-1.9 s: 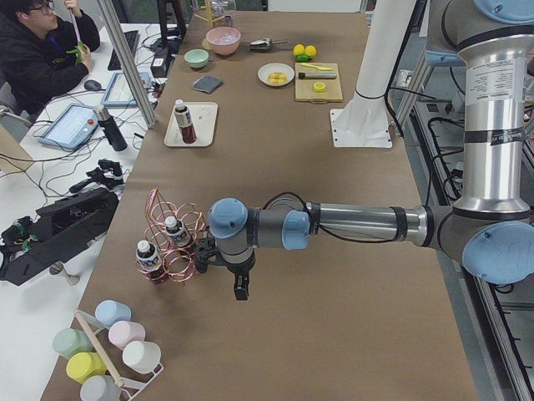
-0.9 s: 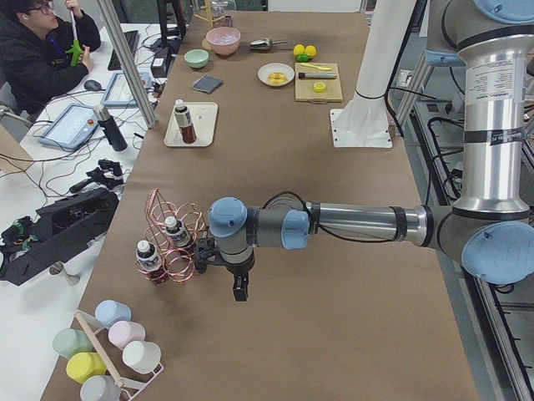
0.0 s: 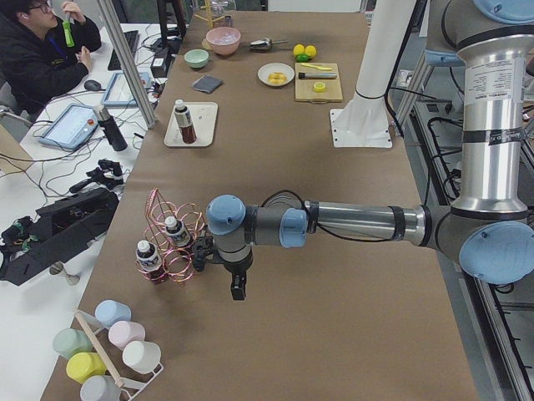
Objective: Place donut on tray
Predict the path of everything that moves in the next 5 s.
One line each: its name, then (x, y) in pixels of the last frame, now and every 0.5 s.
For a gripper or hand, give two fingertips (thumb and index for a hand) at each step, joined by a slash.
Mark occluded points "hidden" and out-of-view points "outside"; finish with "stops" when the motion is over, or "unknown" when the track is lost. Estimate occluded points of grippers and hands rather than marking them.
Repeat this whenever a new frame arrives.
white plate with donut: (276, 74) (276, 74) (276, 74) (276, 74) (276, 74) (276, 74) (276, 74) (275, 75) (273, 76) (266, 77) (256, 79)
green-handled reacher tool: (68, 22) (71, 19) (75, 17) (85, 21) (94, 23) (94, 24) (95, 24) (89, 24) (77, 25) (71, 27) (68, 29)
right gripper: outside outside outside outside (260, 43)/(260, 40) (266, 53)/(266, 50) (271, 63)/(271, 60) (274, 67)/(274, 65) (274, 67)/(274, 65) (268, 68)/(268, 66) (259, 69)/(259, 68)
hand on the right: (67, 12)/(63, 7) (66, 15)/(63, 11) (66, 18)/(62, 14) (65, 19)/(62, 15) (64, 20)/(61, 16) (65, 20)/(62, 15) (65, 20)/(63, 15) (64, 20)/(62, 16) (62, 21)/(60, 17) (61, 22)/(58, 20) (59, 24)/(57, 24)

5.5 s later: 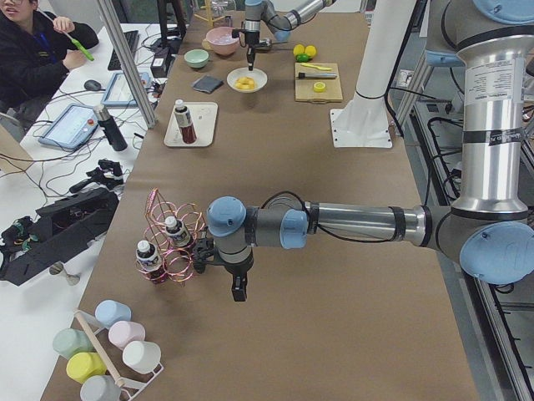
white plate with donut: (247, 80) (230, 84) (212, 91) (201, 99) (195, 107) (194, 111) stops
green-handled reacher tool: (65, 32) (67, 32) (71, 31) (75, 30) (80, 29) (78, 30) (73, 32) (63, 32) (53, 32) (49, 32) (55, 34)
right gripper: (250, 71)/(251, 69) (235, 75)/(236, 73) (219, 80)/(219, 79) (209, 87)/(210, 85) (203, 95)/(204, 93) (200, 97)/(203, 94) (198, 96)/(205, 92) (203, 83)/(209, 79) (207, 70)/(213, 65) (216, 57)/(221, 52) (233, 42)/(236, 38)
hand on the left: (78, 51)/(85, 55) (77, 50)/(84, 54) (77, 51)/(83, 55) (76, 51)/(82, 55) (76, 52)/(82, 56) (77, 53)/(82, 57) (77, 54)/(81, 58) (68, 59)/(73, 63) (59, 65)/(65, 67) (56, 69)/(62, 71) (57, 71)/(64, 73)
hand on the right: (58, 26)/(55, 28) (58, 25)/(57, 28) (63, 23)/(61, 26) (69, 24)/(67, 26) (76, 25)/(75, 29) (75, 26)/(73, 30) (71, 26)/(68, 29) (60, 23)/(57, 23) (50, 20)/(46, 17) (48, 30)/(44, 29) (56, 51)/(53, 58)

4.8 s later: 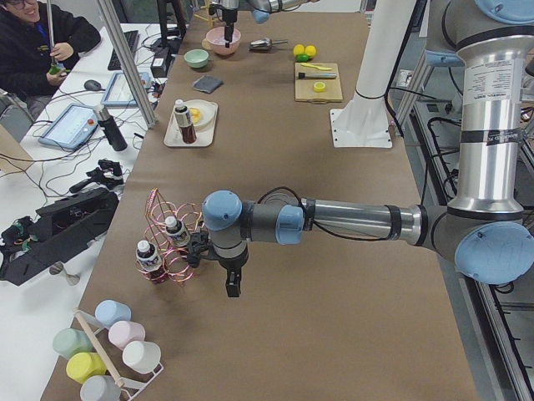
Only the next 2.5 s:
green-handled reacher tool: (52, 33) (62, 37) (70, 39) (62, 38) (53, 37) (47, 37)
right gripper: (227, 48)/(230, 43) (244, 32)/(246, 28) (259, 18)/(259, 16) (259, 16)/(259, 14) stops
hand on the left: (59, 72)/(66, 73) (53, 70)/(60, 73) (48, 68)/(55, 73) (47, 67)/(53, 71) stops
hand on the right: (54, 48)/(51, 54) (59, 57)/(56, 64) (63, 64)/(61, 72) (63, 63)/(61, 70) stops

